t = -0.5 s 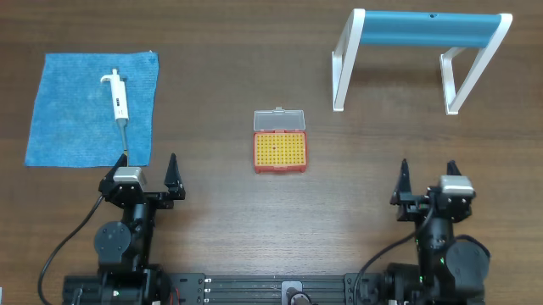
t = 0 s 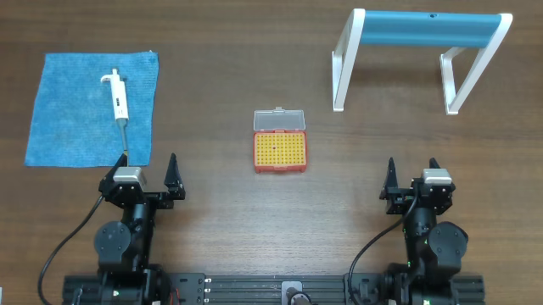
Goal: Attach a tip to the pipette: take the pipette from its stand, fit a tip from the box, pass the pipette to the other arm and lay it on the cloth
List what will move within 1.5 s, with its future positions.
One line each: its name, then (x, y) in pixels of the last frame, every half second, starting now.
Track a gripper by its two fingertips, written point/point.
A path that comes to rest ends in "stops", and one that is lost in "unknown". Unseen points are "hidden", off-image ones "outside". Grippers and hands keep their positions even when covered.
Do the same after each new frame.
robot's right gripper: (387, 160)/(422, 161) (374, 163)/(408, 160) stops

